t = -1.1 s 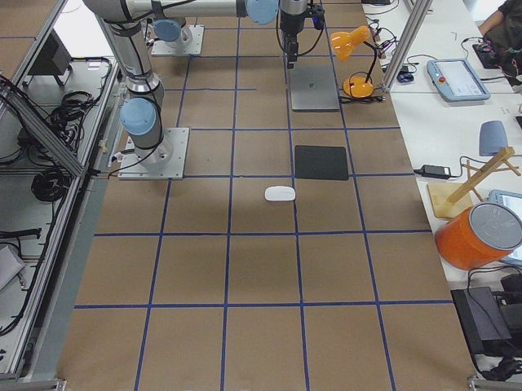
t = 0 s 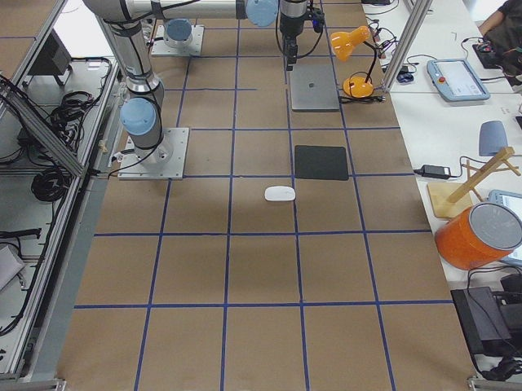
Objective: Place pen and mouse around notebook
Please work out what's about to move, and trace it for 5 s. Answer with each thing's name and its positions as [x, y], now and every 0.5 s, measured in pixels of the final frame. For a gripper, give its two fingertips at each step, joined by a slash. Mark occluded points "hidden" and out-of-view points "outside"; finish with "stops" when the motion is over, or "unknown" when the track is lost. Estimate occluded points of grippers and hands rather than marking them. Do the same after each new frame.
white computer mouse: [280, 194] [280, 194] [280, 194] [280, 194] [280, 194] [280, 194] [289, 186] [299, 177] [308, 168] [312, 164] [316, 161]
pink pen: hidden hidden [261, 14] [261, 14] [261, 14] [261, 14] [264, 14] [268, 14] [272, 14] [270, 38] [269, 63]
right gripper: [290, 71]/[291, 66] [291, 81]/[293, 76] [296, 126]/[298, 121] [294, 163]/[297, 157] [293, 200]/[295, 193] [289, 202]/[291, 193] [297, 193]/[298, 184] [306, 183]/[307, 175] [315, 173]/[316, 165] [318, 170]/[319, 162] [322, 167]/[323, 158]
left gripper: outside outside outside outside [261, 17]/[261, 11] [261, 16]/[261, 11] [265, 15]/[264, 12] [269, 15]/[267, 12] [273, 15]/[270, 12] [273, 38]/[269, 36] [272, 61]/[268, 60]

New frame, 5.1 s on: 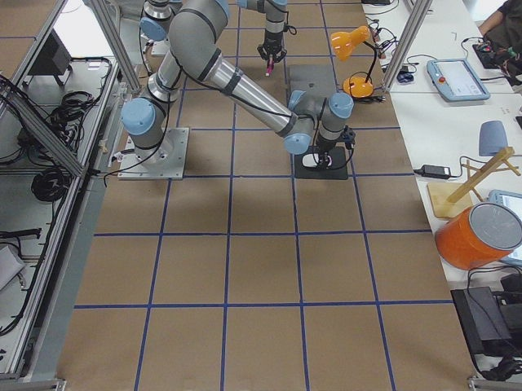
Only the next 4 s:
pink pen: [269, 66] [268, 74] [267, 82] [266, 89] stops
right gripper: [322, 166]/[323, 157] [318, 150]/[320, 143] [313, 134]/[316, 128] [308, 117]/[312, 112] [296, 91]/[299, 86] [285, 65]/[287, 60] [281, 59]/[283, 54] [282, 62]/[284, 57] [282, 64]/[284, 59]
left gripper: [272, 64]/[268, 63] [273, 71]/[265, 70] [273, 78]/[263, 77] [273, 85]/[261, 84] outside outside outside outside outside

